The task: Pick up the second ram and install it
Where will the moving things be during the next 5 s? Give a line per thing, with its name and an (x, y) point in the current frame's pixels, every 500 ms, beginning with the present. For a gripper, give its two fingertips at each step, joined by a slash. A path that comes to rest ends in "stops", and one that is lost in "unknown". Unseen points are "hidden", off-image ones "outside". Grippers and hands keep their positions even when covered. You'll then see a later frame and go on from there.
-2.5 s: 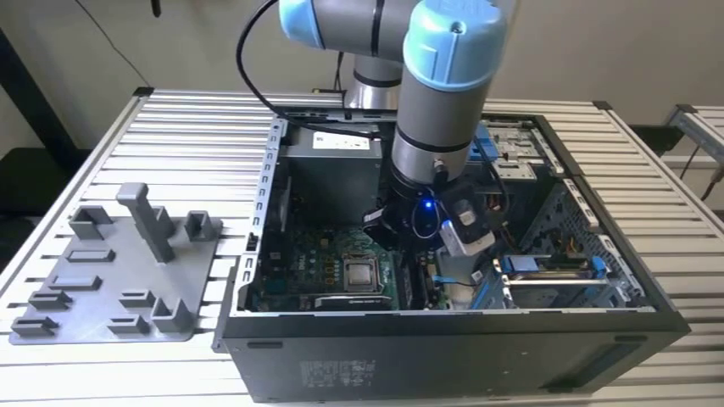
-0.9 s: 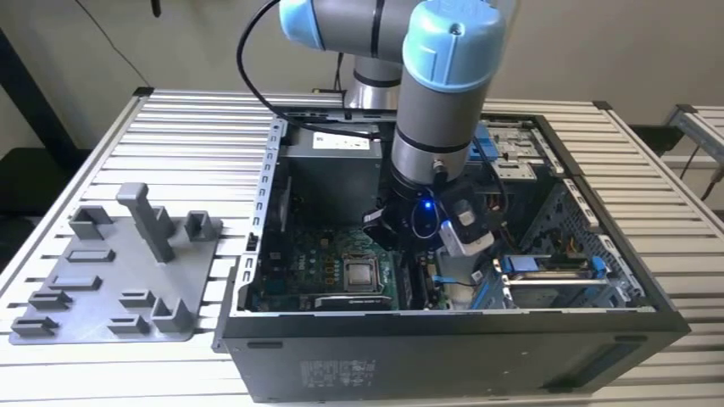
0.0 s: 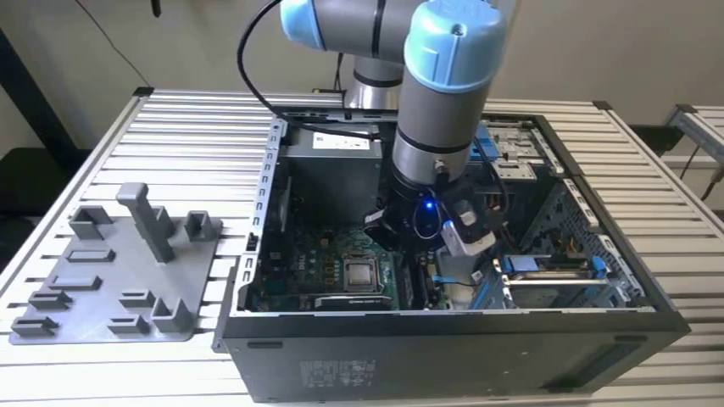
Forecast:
gripper: (409, 261)/(406, 261) (409, 263)/(406, 263) (409, 263)/(406, 263) (410, 263)/(405, 263) (412, 259)/(404, 259) (415, 249)/(406, 249) stops

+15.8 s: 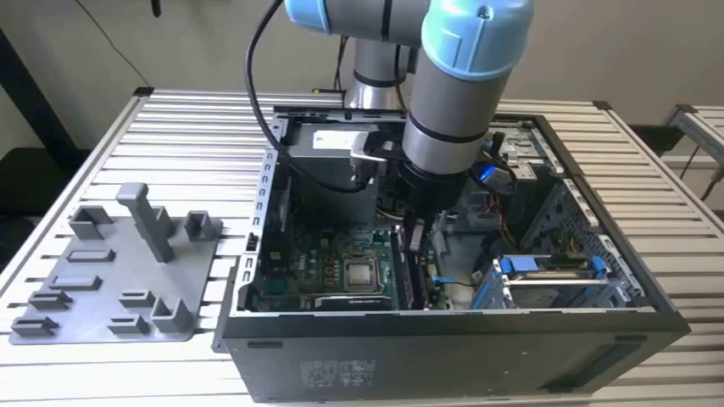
gripper: (411, 249)/(411, 250) (411, 254)/(411, 255) (410, 258)/(410, 258) (410, 261)/(410, 262) (409, 261)/(409, 261) (411, 252)/(411, 253) (414, 242)/(414, 242) (415, 238)/(415, 239) (415, 238)/(415, 238) (416, 234)/(416, 234) (417, 229)/(417, 229)

